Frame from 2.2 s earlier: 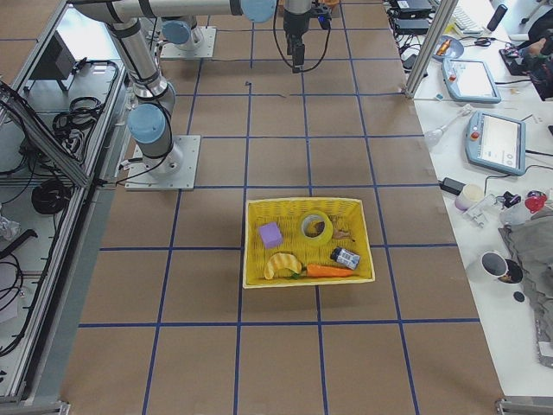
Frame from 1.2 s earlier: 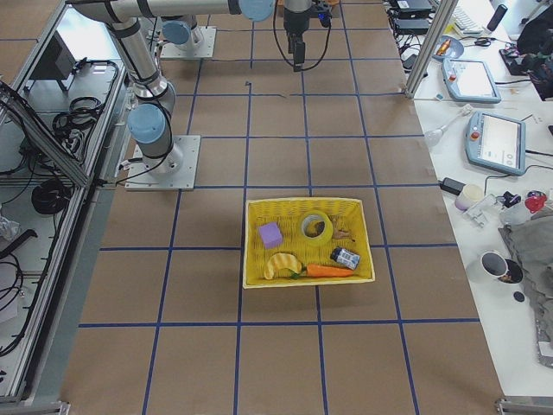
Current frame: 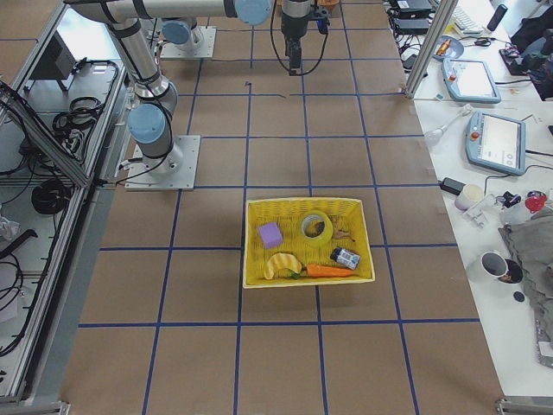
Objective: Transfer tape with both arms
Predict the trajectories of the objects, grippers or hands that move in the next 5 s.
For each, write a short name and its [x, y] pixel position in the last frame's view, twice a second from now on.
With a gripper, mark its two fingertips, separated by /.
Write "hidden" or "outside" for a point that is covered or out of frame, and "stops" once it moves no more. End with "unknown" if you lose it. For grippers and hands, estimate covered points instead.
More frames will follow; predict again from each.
yellow tape roll: [316, 227] [316, 227] [316, 227] [316, 227] [316, 227] [317, 228] [320, 230] [322, 231] [325, 192] [329, 146] [317, 97]
robot's right gripper: [289, 57]/[292, 75] [287, 55]/[290, 73] [301, 71]/[300, 90] [315, 143]/[305, 165] [320, 177]/[309, 198] [320, 203]/[310, 225] [326, 209]/[316, 231] [326, 217]/[322, 227] [330, 200]/[328, 205] [337, 131]/[334, 135] [327, 87]/[323, 90]

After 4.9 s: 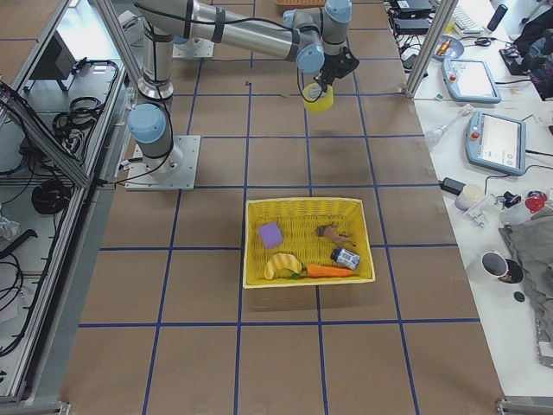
yellow tape roll: [318, 98] [309, 91] [301, 85] [299, 87] [297, 89] [296, 91] [296, 91] [296, 91] [296, 91] [296, 87] [297, 82]
robot's left gripper: outside outside outside outside outside outside [307, 5]/[308, 15] [307, 44]/[309, 55] [302, 67]/[303, 78] [296, 75]/[296, 82] [292, 79]/[292, 82]
robot's right gripper: [328, 90]/[324, 93] [319, 79]/[315, 81] [311, 79]/[307, 80] [307, 81]/[303, 83] [312, 76]/[302, 80] [330, 67]/[315, 80] [321, 73]/[314, 90] [302, 60]/[295, 78] [291, 49]/[289, 67] stops

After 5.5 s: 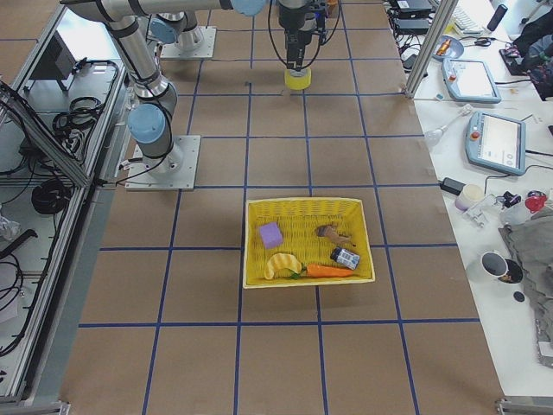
robot's left gripper: [299, 63]/[299, 66] [310, 20]/[310, 22] outside outside outside outside outside outside/[308, 4] outside outside outside

